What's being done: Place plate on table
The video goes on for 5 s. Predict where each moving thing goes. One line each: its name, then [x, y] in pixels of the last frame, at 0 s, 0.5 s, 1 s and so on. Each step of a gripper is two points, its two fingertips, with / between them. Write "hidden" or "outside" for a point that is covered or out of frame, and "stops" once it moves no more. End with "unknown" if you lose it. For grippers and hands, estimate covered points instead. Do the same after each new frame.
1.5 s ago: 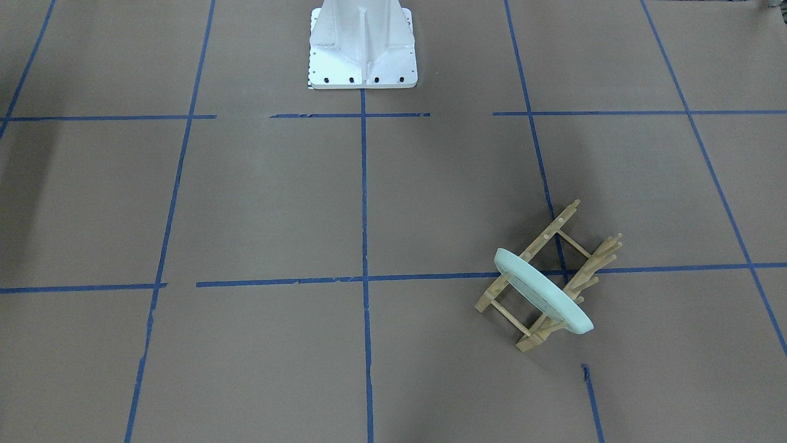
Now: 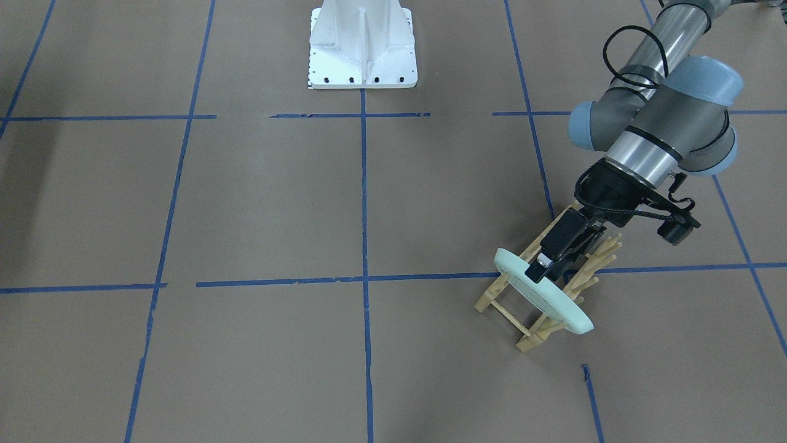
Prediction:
light green plate: [544, 290] [549, 288] [555, 286] [568, 278] [597, 256] [564, 206] [527, 168] [500, 165] [472, 163] stops
robot's left gripper: [551, 276]/[534, 276] [541, 283]/[530, 284] [541, 283]/[540, 283] [563, 264]/[563, 264] [613, 236]/[613, 235] [594, 183]/[594, 183] [491, 145]/[490, 145] [426, 142]/[425, 142] [425, 155]/[424, 155] [438, 162]/[430, 163] [460, 157]/[417, 155]

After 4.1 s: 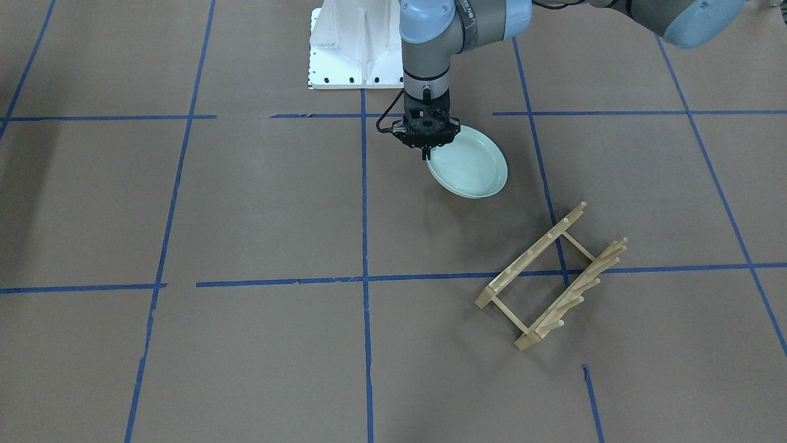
robot's left gripper: [426, 157]/[425, 157] [440, 162]/[427, 162] [470, 158]/[423, 154] [606, 176]/[543, 160] [764, 200]/[695, 179] outside outside outside stops

